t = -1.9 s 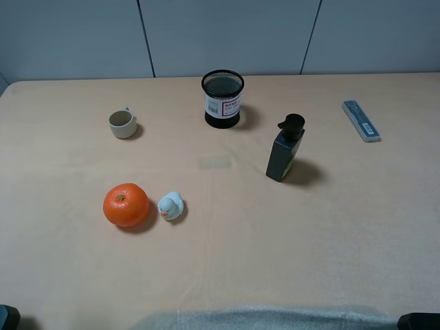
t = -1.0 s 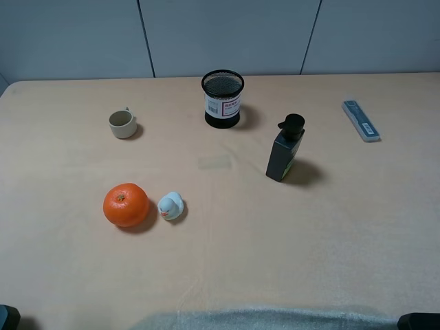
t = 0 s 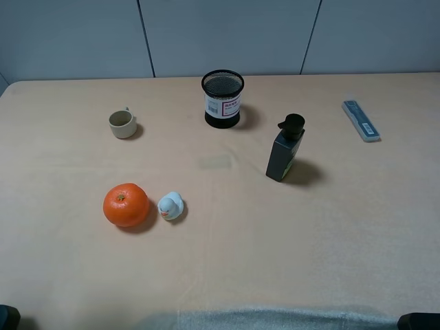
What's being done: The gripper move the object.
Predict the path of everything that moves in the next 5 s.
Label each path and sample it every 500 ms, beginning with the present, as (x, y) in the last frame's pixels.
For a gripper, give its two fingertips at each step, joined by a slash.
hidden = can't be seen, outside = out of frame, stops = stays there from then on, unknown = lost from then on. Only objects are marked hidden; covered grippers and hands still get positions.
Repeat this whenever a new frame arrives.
black robot gripper: outside outside outside outside (18, 80)/(83, 95) (55, 88)/(112, 100) (76, 104)/(126, 116) (92, 112)/(138, 124) (99, 120)/(143, 131) (103, 121)/(146, 133) (107, 124)/(143, 133)

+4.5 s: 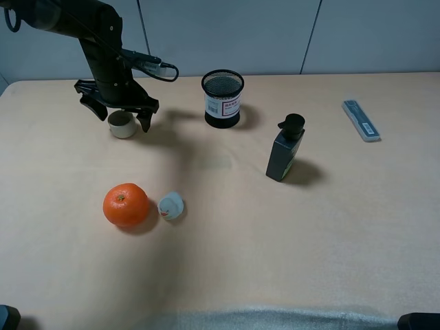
small white mug: (122, 124) (122, 124) (123, 125) (124, 124) (122, 117) (119, 105) (121, 89) (133, 71) (165, 46) (203, 46) (241, 49)
black robot gripper: (103, 121)/(146, 133) (107, 124)/(143, 133) (110, 126)/(140, 134) (113, 128)/(138, 133) (111, 120)/(137, 126) (107, 110)/(134, 115) (109, 95)/(137, 100) (119, 78)/(150, 83) (150, 54)/(183, 59) (187, 53)/(222, 61) (224, 54)/(262, 66)

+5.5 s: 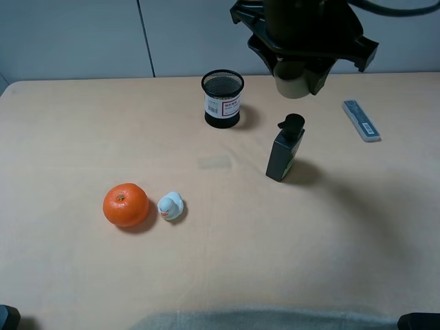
small white mug: (294, 78) (320, 110) (322, 144) (315, 167) (309, 184) (308, 191) (306, 194) (302, 197) stops
black robot gripper: (276, 79)/(314, 95) (303, 109)/(342, 128) (306, 141)/(341, 162) (300, 164)/(331, 183) (295, 181)/(323, 201) (294, 188)/(322, 207) (292, 191)/(319, 210) (289, 194)/(314, 214) (287, 194)/(314, 216) (286, 189)/(316, 214) (287, 184)/(320, 211)

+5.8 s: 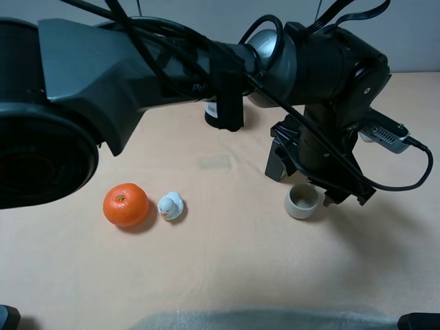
black robot gripper: (289, 176)/(326, 206) (301, 156)/(343, 188) (315, 128)/(365, 161) (311, 97)/(367, 133) (248, 66)/(311, 107) (164, 33)/(238, 79) outside outside outside outside outside

